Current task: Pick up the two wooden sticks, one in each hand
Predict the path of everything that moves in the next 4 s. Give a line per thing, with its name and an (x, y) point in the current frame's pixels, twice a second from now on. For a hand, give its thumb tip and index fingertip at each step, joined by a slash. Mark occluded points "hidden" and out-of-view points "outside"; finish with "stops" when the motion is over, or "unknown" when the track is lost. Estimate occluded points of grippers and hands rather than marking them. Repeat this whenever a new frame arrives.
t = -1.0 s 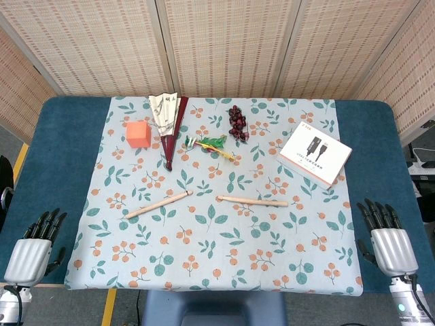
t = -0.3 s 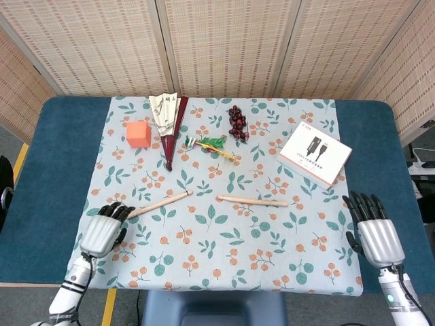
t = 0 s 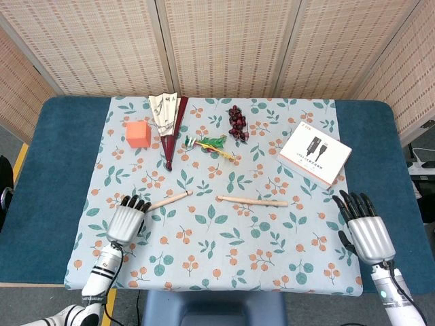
wooden drumstick: (158, 204) (158, 204) (156, 204) (160, 200) (143, 198) (141, 200) (136, 198) (142, 195) (169, 200)
wooden drumstick: (253, 201) (253, 201) (253, 201) (253, 201) (253, 201) (254, 204) (255, 208) (231, 206) (207, 202)
left robot hand: (143, 221)/(150, 203) (148, 215)/(153, 198) (147, 215)/(150, 200) (148, 209)/(151, 196) (130, 208)/(134, 196) (128, 209)/(132, 197) (124, 207)/(127, 195) (130, 206)/(134, 192) (152, 211)/(157, 197)
right robot hand: (340, 231)/(334, 196) (341, 232)/(334, 197) (343, 233)/(336, 198) (317, 223)/(307, 190) (278, 213)/(271, 195) (267, 208)/(262, 194) (266, 209)/(261, 196) (249, 212)/(245, 197) (227, 207)/(223, 192)

